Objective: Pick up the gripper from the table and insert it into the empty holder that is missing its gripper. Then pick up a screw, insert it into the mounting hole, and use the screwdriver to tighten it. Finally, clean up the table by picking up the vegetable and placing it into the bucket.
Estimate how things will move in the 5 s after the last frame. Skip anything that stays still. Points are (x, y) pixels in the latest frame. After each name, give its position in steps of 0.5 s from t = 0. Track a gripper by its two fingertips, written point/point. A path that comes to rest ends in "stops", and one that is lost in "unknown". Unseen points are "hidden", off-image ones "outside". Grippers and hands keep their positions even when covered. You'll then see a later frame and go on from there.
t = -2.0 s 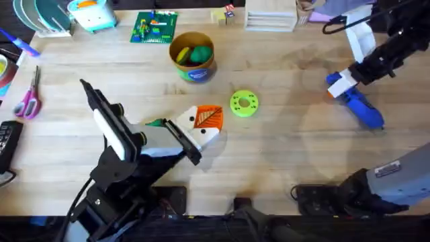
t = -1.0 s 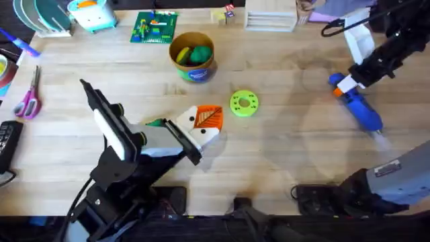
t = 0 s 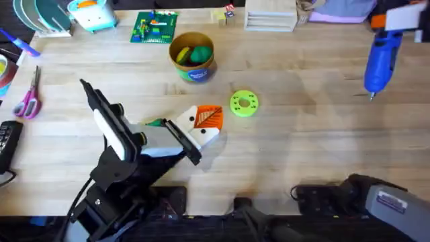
blue electric screwdriver: (388, 43) (350, 27) (260, 19) (212, 26) (196, 38) (185, 44) (178, 48) (178, 48) (185, 31) (198, 8) hidden
right gripper: (372, 24)/(390, 17) (340, 13)/(357, 3) (248, 13)/(260, 0) (196, 18)/(207, 2) (177, 30)/(188, 9) (166, 42)/(177, 18) (159, 49)/(170, 23) (158, 49)/(169, 23) (170, 29)/(182, 15) (211, 11)/(222, 8) (268, 40)/(274, 28)

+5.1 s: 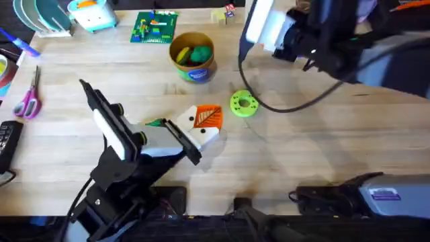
green toy vegetable: (148, 127) (148, 127) (148, 127) hidden hidden hidden (148, 127) (148, 127) (148, 127) (148, 123) (151, 89)
left gripper: (220, 106)/(222, 108) (220, 106)/(222, 108) (220, 106)/(222, 108) (202, 96)/(222, 109) (182, 89)/(217, 111) (160, 94)/(194, 119) (138, 99)/(172, 127) (128, 108)/(160, 136) (132, 113)/(158, 136) (138, 115)/(153, 129) (146, 84)/(151, 93)
right gripper: (279, 46)/(285, 32) (271, 62)/(273, 47) (260, 78)/(268, 35) (273, 59)/(266, 23) (284, 45)/(265, 15) (284, 49)/(264, 22) (284, 52)/(264, 29) (284, 54)/(263, 32) (284, 54)/(263, 33) (284, 57)/(263, 37) (284, 61)/(263, 42)

